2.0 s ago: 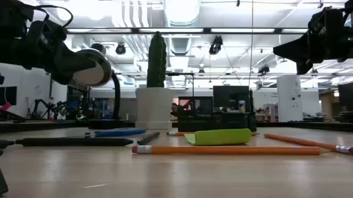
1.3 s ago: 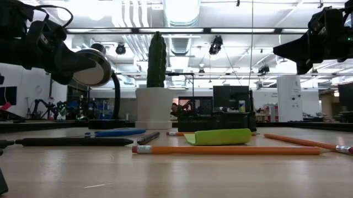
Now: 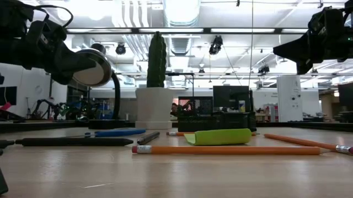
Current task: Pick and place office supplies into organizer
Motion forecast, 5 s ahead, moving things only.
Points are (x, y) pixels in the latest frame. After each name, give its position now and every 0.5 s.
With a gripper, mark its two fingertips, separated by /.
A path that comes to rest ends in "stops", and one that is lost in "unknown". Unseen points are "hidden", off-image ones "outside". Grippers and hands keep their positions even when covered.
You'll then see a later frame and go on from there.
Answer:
robot's left gripper: (94, 63)/(94, 63) (94, 63)/(94, 63) (94, 63)/(94, 63) (94, 61)/(94, 61) (93, 31)/(93, 31) (88, 14)/(88, 14) (91, 10)/(88, 3) (89, 5)/outside stops
robot's right gripper: (272, 52)/(272, 52) (272, 52)/(272, 52) (272, 52)/(272, 52) (272, 51)/(272, 51) (272, 40)/(272, 40) (276, 20)/(276, 20) (274, 22)/(273, 26) (260, 5)/(259, 15) (246, 24)/(247, 32) (225, 34)/(226, 42) (211, 49)/(210, 53)

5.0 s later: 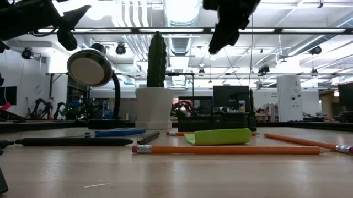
robot's right gripper: (211, 49)/(210, 53) (197, 63)/(196, 66) (196, 89)/(195, 91) (200, 120)/(198, 120) (200, 127)/(198, 127) (196, 129)/(195, 129) (194, 131)/(192, 131) (201, 137)/(199, 136) (201, 137)/(200, 136) (201, 138)/(201, 138) (204, 135)/(204, 135)

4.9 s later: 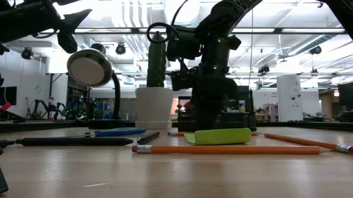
orange pencil with eraser: (215, 134) (225, 127) (218, 114) (202, 106) (185, 79) (182, 66) (180, 53) (178, 41) (190, 60) (196, 68) (195, 72)
robot's right gripper: (203, 136)/(203, 136) (212, 128)/(212, 128) (202, 115)/(202, 115) (189, 105)/(189, 105) (172, 75)/(172, 75) (165, 61)/(165, 61) (161, 38)/(161, 38) (174, 33)/(174, 33) (186, 52)/(186, 52) (194, 60)/(194, 61) (199, 65)/(199, 65)

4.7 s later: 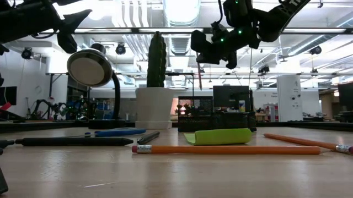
orange pencil with eraser: (199, 70) (193, 73) (188, 76) (183, 79) (180, 82) (180, 86) (182, 91) (182, 93) stops
robot's right gripper: (197, 61)/(197, 62) (194, 66)/(195, 66) (183, 67)/(183, 67) (180, 70)/(180, 70) (177, 73)/(177, 73) (175, 76)/(175, 76) (176, 81)/(176, 81) (180, 86)/(180, 86) (178, 88)/(178, 88) stops

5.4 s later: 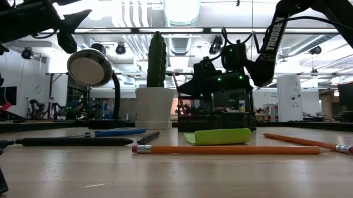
orange pencil with eraser: (180, 96) (181, 93) (183, 98) (186, 103) stops
robot's right gripper: (177, 90)/(177, 90) (177, 86)/(177, 87) (177, 80)/(178, 82) (183, 64)/(184, 67) (197, 42)/(198, 46) (203, 24)/(204, 31) (208, 28)/(210, 35) (227, 42)/(232, 48) (244, 39)/(248, 44) (248, 18)/(249, 23) (265, 47)/(271, 49)

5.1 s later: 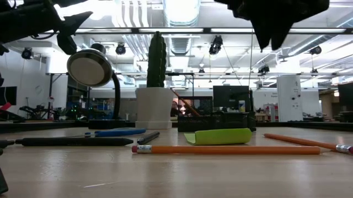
orange pencil with eraser: (311, 143) (311, 143) (311, 143) (311, 143) (311, 143) (311, 143) (311, 143) (311, 143) (314, 142) (314, 142) (310, 125)
robot's right gripper: (267, 50)/(276, 52) (276, 93)/(293, 93) (282, 129)/(301, 130) (273, 130)/(287, 131) (268, 129)/(282, 130) (270, 138)/(283, 139) (282, 139)/(293, 137) (286, 143)/(294, 142) (298, 149)/(302, 148) (299, 146)/(299, 146) (282, 125)/(282, 125)

